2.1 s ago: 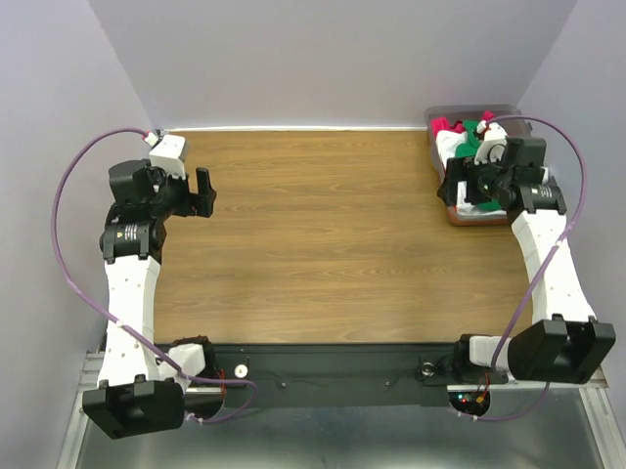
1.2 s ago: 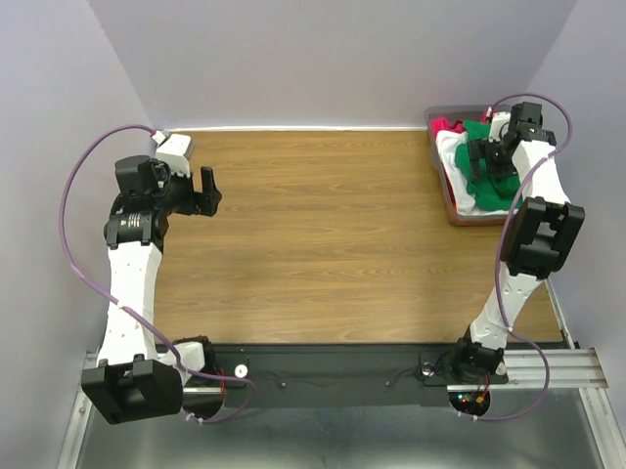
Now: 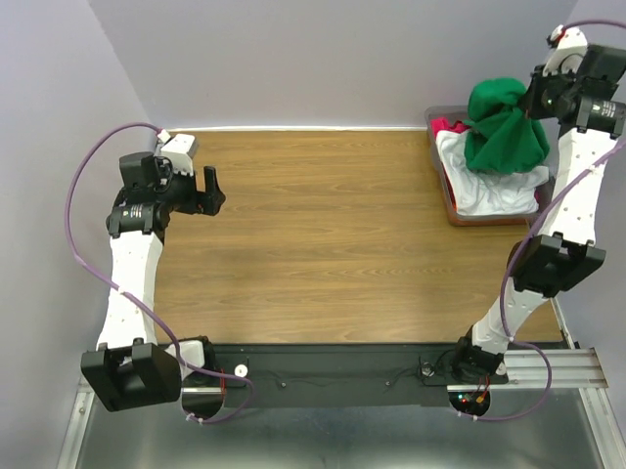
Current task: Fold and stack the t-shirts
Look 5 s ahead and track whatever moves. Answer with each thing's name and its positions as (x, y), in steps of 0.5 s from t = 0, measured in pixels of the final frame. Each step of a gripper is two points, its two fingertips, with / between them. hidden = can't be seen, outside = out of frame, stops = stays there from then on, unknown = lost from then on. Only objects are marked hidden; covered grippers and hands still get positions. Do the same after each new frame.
green t-shirt: (506, 130) (457, 116) (339, 149) (279, 241) (293, 251) (293, 251) (295, 246) (292, 240) (279, 229) (273, 231) (272, 231)
robot's left gripper: (193, 190)/(224, 196) (183, 172)/(213, 178) (184, 164)/(214, 169) (183, 169)/(213, 179) (222, 216)/(243, 232) (251, 230)/(264, 242) (264, 239)/(264, 239) (259, 198)/(259, 198) (257, 159)/(257, 159) (244, 172)/(244, 172) (243, 172)/(243, 172)
robot's right gripper: (521, 100)/(521, 100) (473, 56)/(473, 56) (337, 69)/(337, 69) (316, 181)/(321, 175) (357, 234)/(374, 228) (353, 243)/(361, 243) (359, 217)/(359, 217) (349, 184)/(362, 179) (316, 258)/(329, 251) (299, 267)/(304, 265) (273, 308)/(279, 302)

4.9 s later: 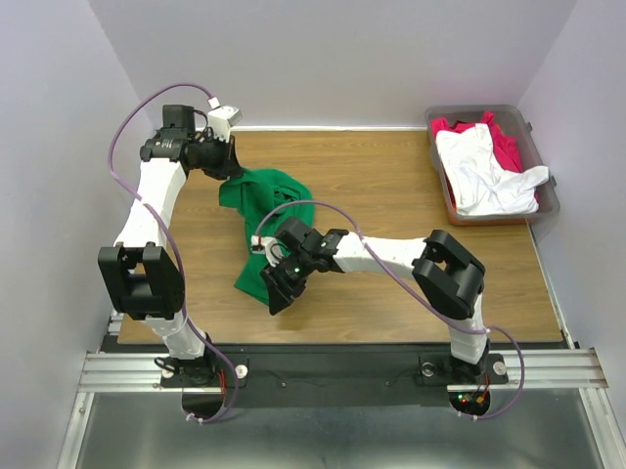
green t-shirt: (272, 231) (272, 231) (271, 231) (271, 231) (271, 231) (270, 230) (276, 211) (296, 227) (297, 263) stops
robot's left gripper: (243, 172)/(243, 172) (242, 175)/(242, 175) (238, 176)/(238, 176) (238, 178)/(238, 178) (237, 179)/(237, 179) (234, 179)/(234, 179) (221, 176)/(221, 176) (192, 251)/(192, 251) (187, 266)/(192, 275) (222, 218)/(230, 225) (239, 227)/(248, 234)
robot's right gripper: (271, 311)/(276, 305) (271, 300)/(281, 293) (271, 300)/(278, 295) (262, 293)/(269, 288) (264, 297)/(273, 290) (274, 292)/(276, 289) (331, 244)/(331, 244) (433, 198)/(433, 198) (432, 218)/(432, 218) stops

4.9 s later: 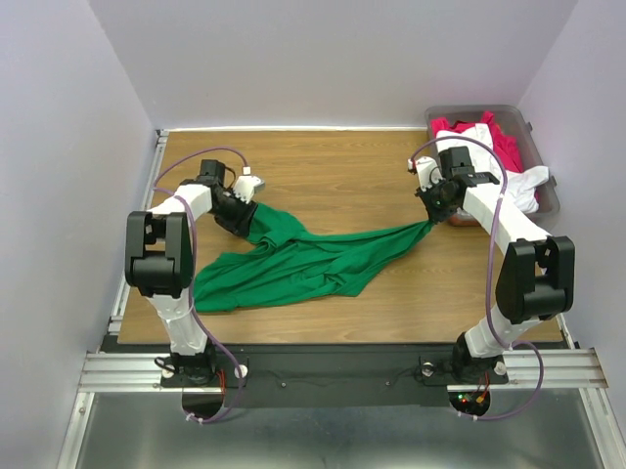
green t-shirt: (298, 263) (298, 261) (293, 246) (287, 231) (281, 230) (279, 233) (279, 233) (279, 221) (280, 202) (279, 151) (308, 174)
robot's left gripper: (238, 227)/(248, 234) (239, 216)/(239, 216) (196, 139)/(196, 139) (195, 163)/(195, 163) (176, 179)/(176, 179) (175, 173)/(175, 173) (178, 178)/(178, 178) (180, 181)/(180, 181) (169, 139)/(169, 139) (110, 83)/(110, 83) (48, 104)/(48, 104)
robot's right gripper: (432, 219)/(432, 219) (432, 209)/(432, 209) (435, 151)/(435, 151) (414, 174)/(414, 174) (368, 210)/(377, 204) (368, 220)/(376, 214) (368, 240)/(379, 231) (371, 230)/(371, 230) (400, 148)/(400, 148) (468, 71)/(468, 71) (553, 56)/(553, 56)

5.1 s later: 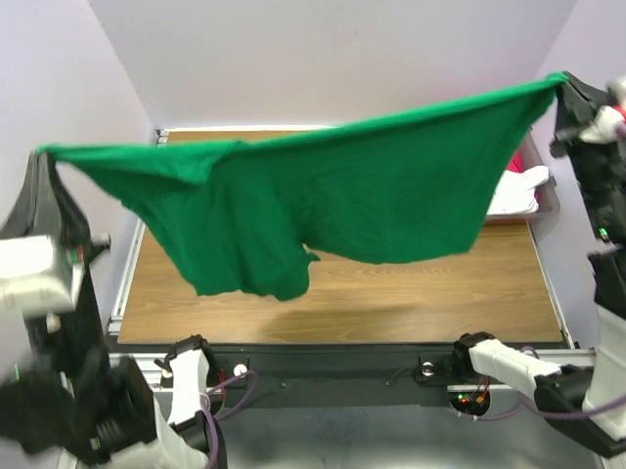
green t-shirt: (318, 188) (332, 254) (305, 200) (382, 199) (445, 288) (322, 294) (307, 282) (291, 250) (290, 241) (290, 245) (291, 252)
robot's left gripper: (39, 136)/(39, 136) (92, 185)/(92, 185) (101, 147)/(101, 147) (163, 222)/(163, 222) (194, 245)/(194, 245) (188, 227)/(188, 227) (184, 222)/(184, 222) (174, 177)/(174, 177) (181, 186)/(181, 186) (185, 209)/(185, 209) (197, 233)/(197, 233)
robot's right gripper: (575, 68)/(575, 68) (555, 79)/(555, 79) (529, 64)/(529, 64) outside outside (404, 151)/(404, 151) (370, 169)/(370, 169) (373, 149)/(373, 149) (380, 156)/(380, 156) (384, 157)/(384, 157) (386, 179)/(386, 179)

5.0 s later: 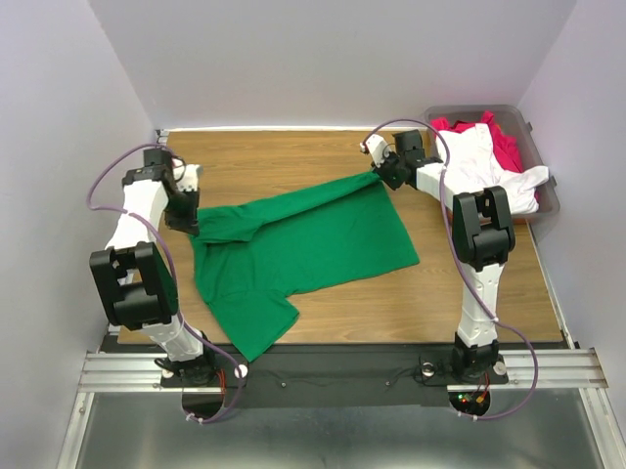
green t-shirt: (291, 252) (291, 252) (291, 252) (291, 252) (291, 252) (290, 247) (288, 239) stops
robot's left gripper: (197, 233)/(197, 233) (197, 243)/(197, 243) (196, 245)/(196, 245) (186, 231)/(201, 234) (193, 221)/(198, 221) (194, 209)/(197, 209) (189, 190)/(200, 191) (216, 231)/(224, 234) (246, 220)/(255, 228) (250, 227)/(254, 232) (247, 203)/(247, 203)
robot's right gripper: (386, 179)/(386, 179) (388, 185)/(388, 185) (390, 185)/(390, 185) (390, 192)/(400, 177) (372, 164)/(377, 159) (376, 178)/(380, 175) (376, 174)/(386, 169) (369, 197)/(374, 194) (363, 202)/(367, 200) (364, 204)/(368, 202) (365, 207)/(369, 205)

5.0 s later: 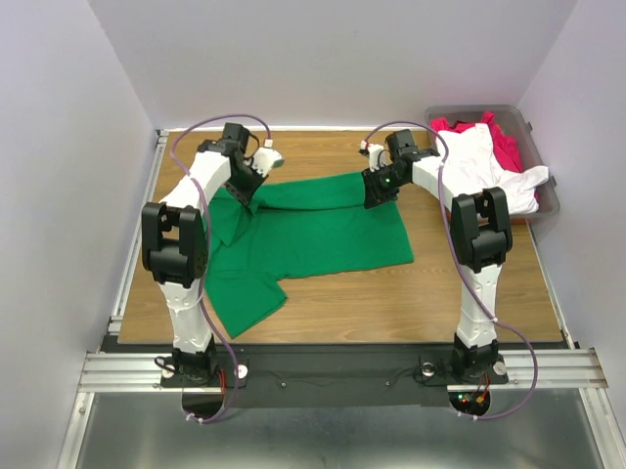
robot's left gripper: (248, 204)/(248, 204) (238, 213)/(244, 218) (220, 242)/(226, 244) (228, 244)/(236, 245) (224, 245)/(232, 246) (229, 242)/(229, 242) (222, 231)/(222, 231) (209, 227)/(209, 227) (208, 232)/(208, 232) (207, 213)/(207, 213) (209, 209)/(209, 209)
robot's right gripper: (365, 207)/(369, 205) (364, 207)/(368, 206) (331, 205)/(333, 204) (317, 220)/(319, 219) (316, 220)/(318, 219) (317, 221)/(319, 220) (319, 223)/(320, 223) (319, 224)/(320, 223) (308, 227)/(313, 225) (265, 231)/(271, 226) (252, 231)/(262, 225)

